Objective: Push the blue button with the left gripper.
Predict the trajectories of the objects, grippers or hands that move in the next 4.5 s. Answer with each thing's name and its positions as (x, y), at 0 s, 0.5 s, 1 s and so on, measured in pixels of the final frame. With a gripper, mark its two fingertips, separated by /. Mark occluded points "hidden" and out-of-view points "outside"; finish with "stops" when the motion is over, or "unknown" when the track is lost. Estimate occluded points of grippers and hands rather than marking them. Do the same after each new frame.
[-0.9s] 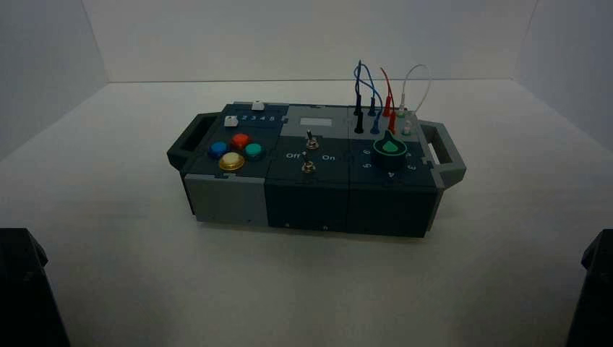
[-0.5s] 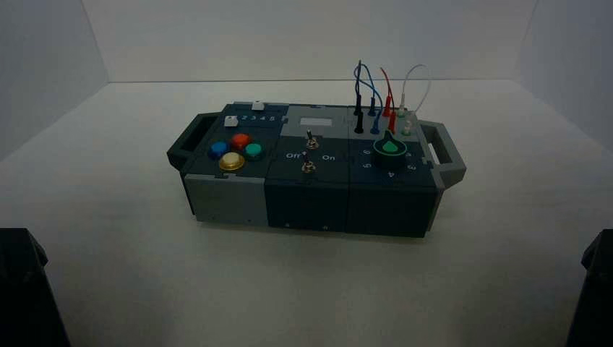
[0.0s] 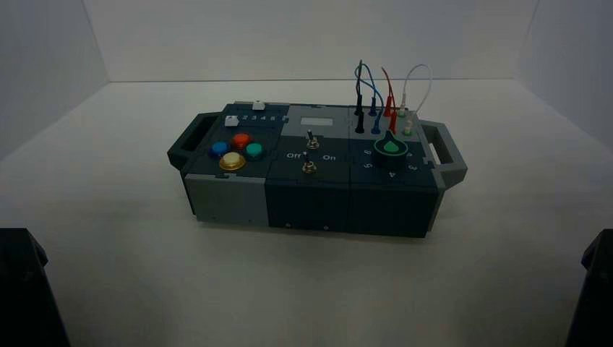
robot's left gripper: outside outside outside outside (147, 25)/(148, 25) (180, 52)/(180, 52) (191, 78)/(191, 78) (201, 113)/(201, 113) (215, 132)/(215, 132) (219, 146)/(220, 146)

